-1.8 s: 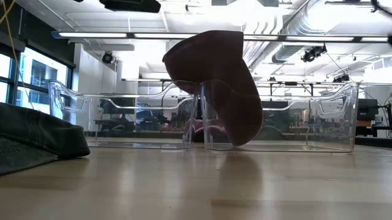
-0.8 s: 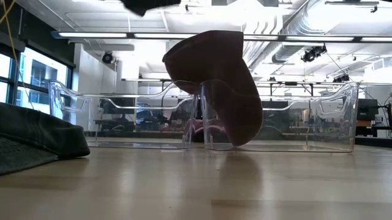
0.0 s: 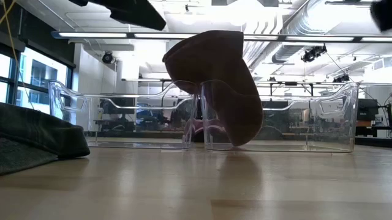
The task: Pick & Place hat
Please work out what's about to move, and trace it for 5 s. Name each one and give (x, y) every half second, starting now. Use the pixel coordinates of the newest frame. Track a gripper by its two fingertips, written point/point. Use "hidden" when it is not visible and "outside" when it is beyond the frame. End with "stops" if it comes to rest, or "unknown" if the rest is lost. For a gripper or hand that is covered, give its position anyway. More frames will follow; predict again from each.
dark green cap: hidden hidden hidden (274, 37) (283, 41) (293, 46) (304, 51) (229, 38) (183, 33) (190, 31) (203, 31)
left gripper: (165, 24)/(162, 29) (164, 24)/(160, 29) (176, 18)/(171, 21) (188, 12)/(182, 13) outside outside outside outside outside outside outside

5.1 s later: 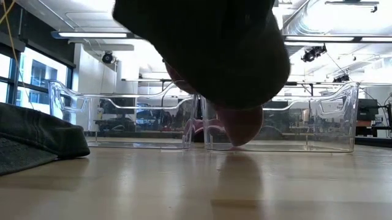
dark green cap: (205, 31) (121, 71) (100, 84) (112, 86) (135, 86) (155, 86) (166, 88) (177, 90) (174, 83) (150, 60) (126, 37)

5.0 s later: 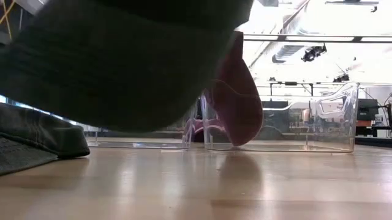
dark green cap: (126, 37) (159, 29) (107, 50) (82, 57) (214, 31) (101, 21) (150, 21) (125, 38) (100, 55) (79, 64) (74, 66)

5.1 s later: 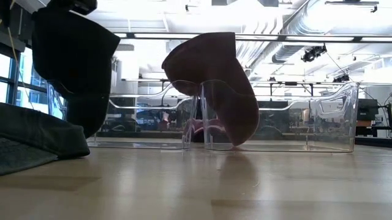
dark green cap: (73, 66) (72, 70) (70, 74) (72, 78) (63, 78) (61, 78) stops
left gripper: (53, 18)/(59, 20) (48, 27)/(59, 26) (43, 35)/(58, 33) (37, 44)/(59, 38) (27, 45)/(50, 42) (27, 38)/(42, 36) (36, 50)/(51, 47) (51, 42)/(62, 40) (107, 28)/(110, 26) (175, 49)/(179, 48) (187, 81)/(192, 78)
right gripper: outside outside outside outside outside outside outside outside outside (219, 39)/(228, 42) (228, 113)/(239, 116)

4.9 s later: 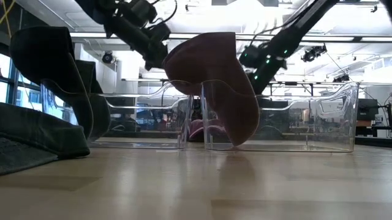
maroon cap: (208, 130) (209, 130) (252, 86) (284, 29) (318, 49) (336, 100) (334, 119) (328, 128) stops
clear plastic bin: (279, 119) (279, 119) (279, 119) (279, 119) (279, 119) (279, 119) (277, 119) (275, 119) (273, 119) (273, 119) (267, 119)
left gripper: (187, 82)/(191, 79) (190, 76)/(194, 73) (196, 67)/(200, 64) (211, 4)/(216, 1) outside (169, 1)/(174, 1) (169, 1)/(174, 1) (170, 2)/(174, 1) (169, 4)/(173, 4) (168, 7)/(172, 6) (167, 8)/(171, 7)
right gripper: (228, 111)/(240, 115) (230, 121)/(235, 122) (249, 69)/(254, 71) outside outside outside outside (336, 97)/(361, 97) (329, 96)/(360, 96) (329, 100)/(354, 100) (320, 99)/(345, 99)

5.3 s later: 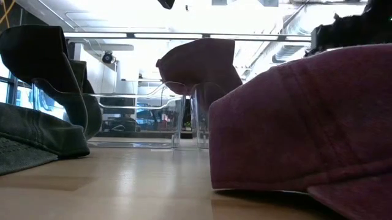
maroon cap: (328, 128) (328, 128) (330, 130) (328, 82) (313, 36) (309, 22) (288, 26) (236, 46) (278, 61) (310, 72) (300, 67)
left gripper: (167, 8)/(171, 7) (167, 8)/(171, 7) (167, 7)/(171, 7) outside outside outside outside (145, 1)/(148, 1) (143, 2)/(146, 2) stops
right gripper: (315, 98)/(340, 98) (364, 86)/(389, 86) (367, 79)/(383, 79) outside outside outside outside outside outside outside outside

